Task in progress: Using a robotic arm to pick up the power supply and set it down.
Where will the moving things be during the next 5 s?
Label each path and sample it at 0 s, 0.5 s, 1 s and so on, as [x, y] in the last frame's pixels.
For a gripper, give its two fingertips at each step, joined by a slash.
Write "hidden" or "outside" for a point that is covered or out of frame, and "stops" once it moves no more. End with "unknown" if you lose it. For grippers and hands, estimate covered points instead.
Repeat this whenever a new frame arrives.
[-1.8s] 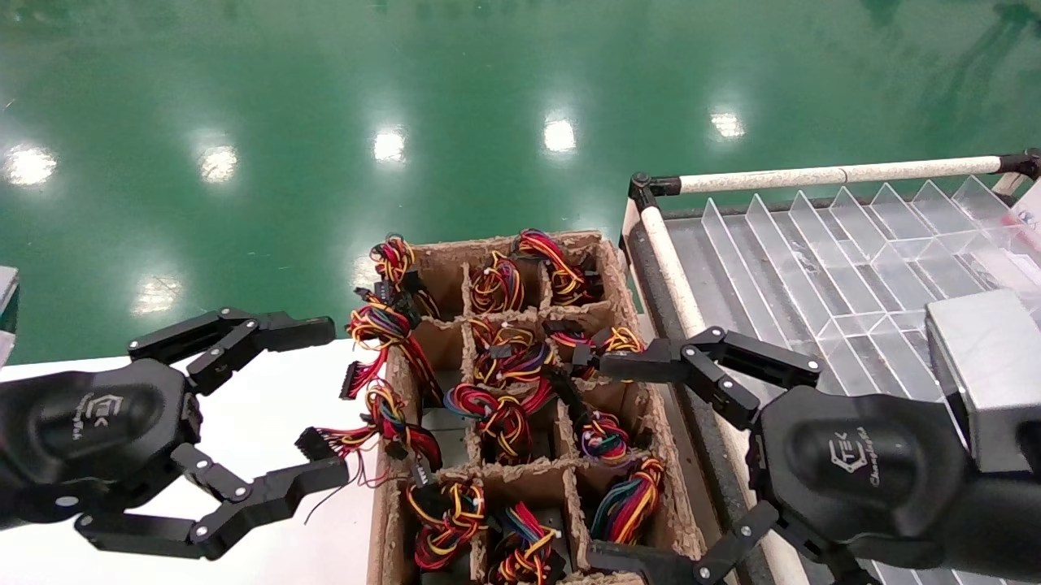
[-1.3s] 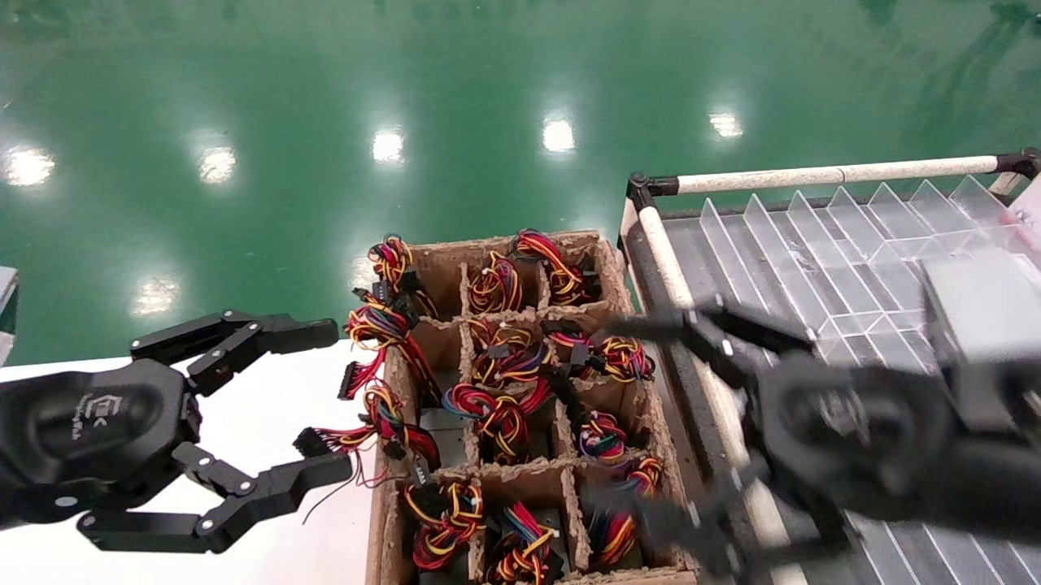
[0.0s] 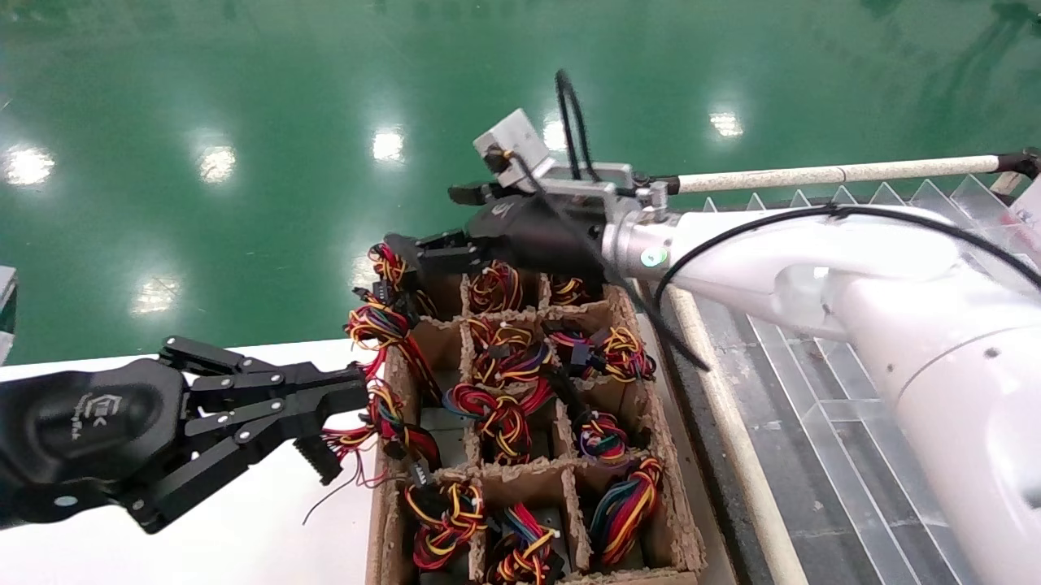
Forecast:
grey power supply with coloured cables: [420, 296] [420, 296] [420, 296] [420, 296] [420, 294] [422, 281] [436, 245] [504, 187] [645, 123] [749, 160] [723, 145]
robot's right gripper: [408, 244]/[454, 202] [384, 265]/[433, 225] [380, 259]/[424, 229] [385, 251]/[409, 235] [387, 236]/[396, 229] [357, 181]/[363, 173] [395, 105]/[397, 94] outside outside [747, 27]/[748, 16] [738, 17]/[741, 6]

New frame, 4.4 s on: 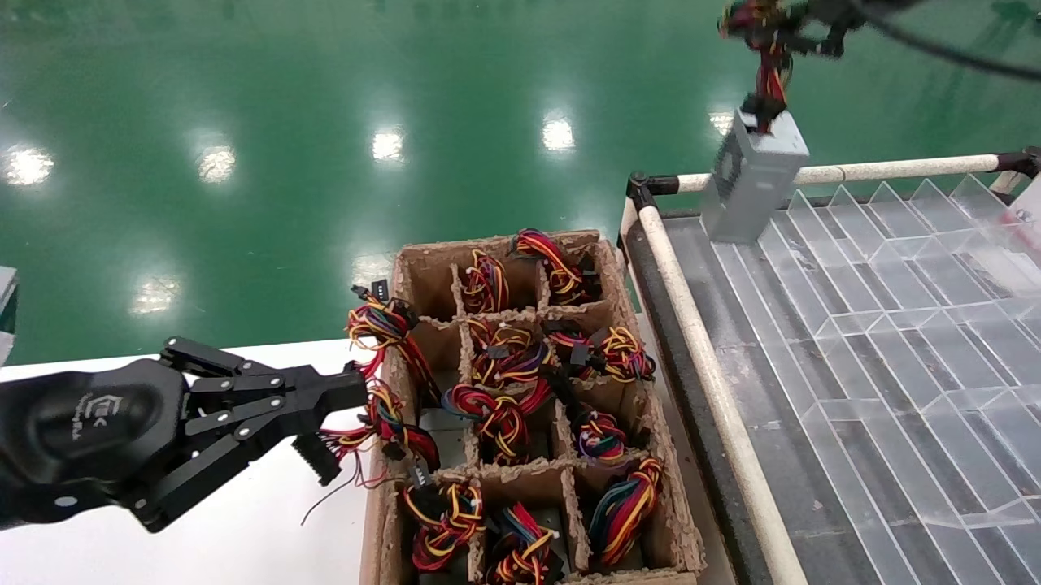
grey power supply with coloured cables: [755, 163] [728, 148] [716, 145] [718, 154] [711, 174] [713, 210] [700, 192] [693, 188] [691, 191] stops
robot's right gripper: [743, 12]/[744, 0] [738, 25]/[741, 14] [744, 5]/outside [742, 33]/[745, 23] [731, 67]/[733, 57] [720, 83]/[722, 73] [707, 59]/[710, 50] [696, 63]/[699, 54] [663, 86]/[666, 77] [638, 103]/[643, 89] [623, 117]/[636, 84]

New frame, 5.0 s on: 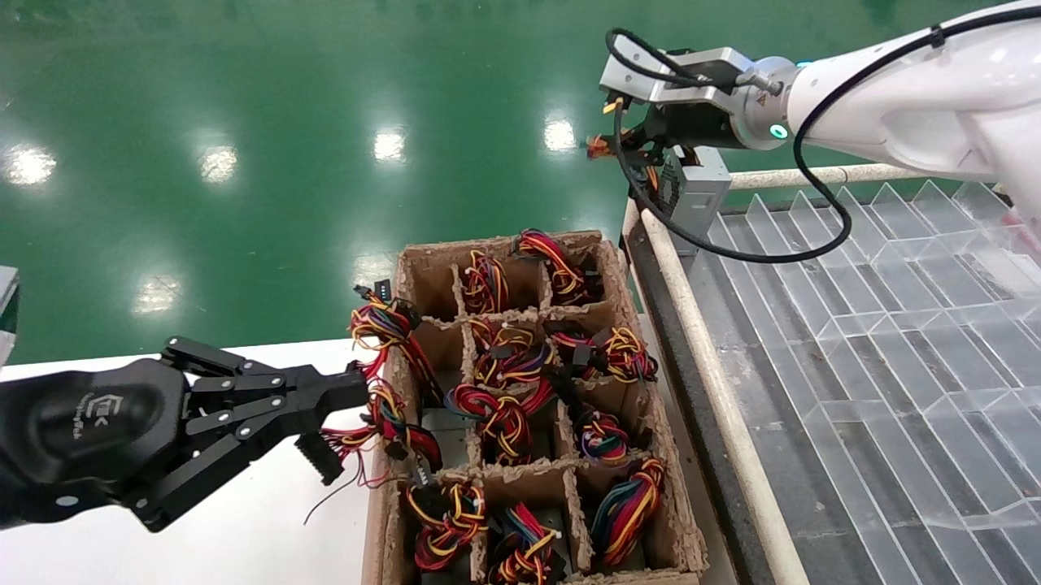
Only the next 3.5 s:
robot's left gripper: [366, 385]/[365, 378] [366, 385]/[365, 378] [366, 385]/[365, 378] [366, 395]/[363, 369] [361, 423]/[353, 346] [348, 451]/[338, 329] [342, 462]/[331, 323] [342, 462]/[331, 323]
robot's right gripper: [623, 117]/[636, 84] [591, 146]/[613, 91] [527, 235]/[559, 178] [513, 288]/[548, 226] [554, 370]/[582, 281] [621, 535]/[627, 388] [627, 551]/[631, 398] [622, 536]/[628, 389]

